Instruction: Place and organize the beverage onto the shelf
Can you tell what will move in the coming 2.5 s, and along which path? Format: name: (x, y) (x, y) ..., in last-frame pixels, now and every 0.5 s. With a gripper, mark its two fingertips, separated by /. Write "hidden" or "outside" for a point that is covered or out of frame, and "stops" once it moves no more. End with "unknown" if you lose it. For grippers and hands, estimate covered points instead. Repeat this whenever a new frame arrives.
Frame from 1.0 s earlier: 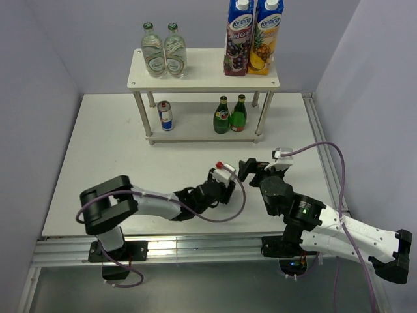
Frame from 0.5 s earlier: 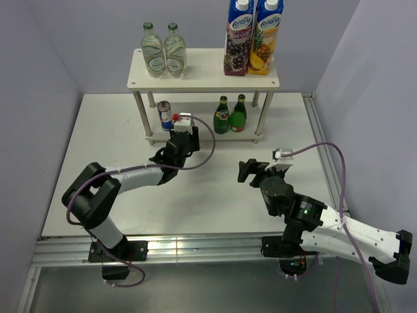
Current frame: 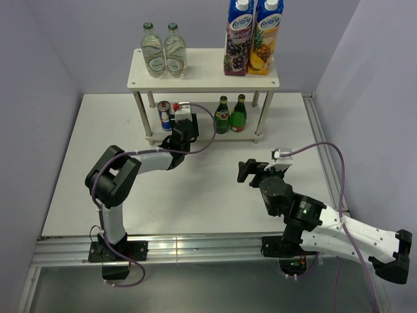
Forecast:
robot's left gripper: (181, 122)/(193, 122) (174, 118)/(186, 116) (172, 119)/(188, 116) (170, 128)/(188, 125) (169, 155)/(188, 155) (113, 134)/(134, 130)
robot's right gripper: (240, 162)/(264, 163) (239, 163)/(263, 164) (239, 163)/(263, 164) (241, 162)/(264, 163) (238, 165)/(261, 165) (271, 128)/(294, 128)

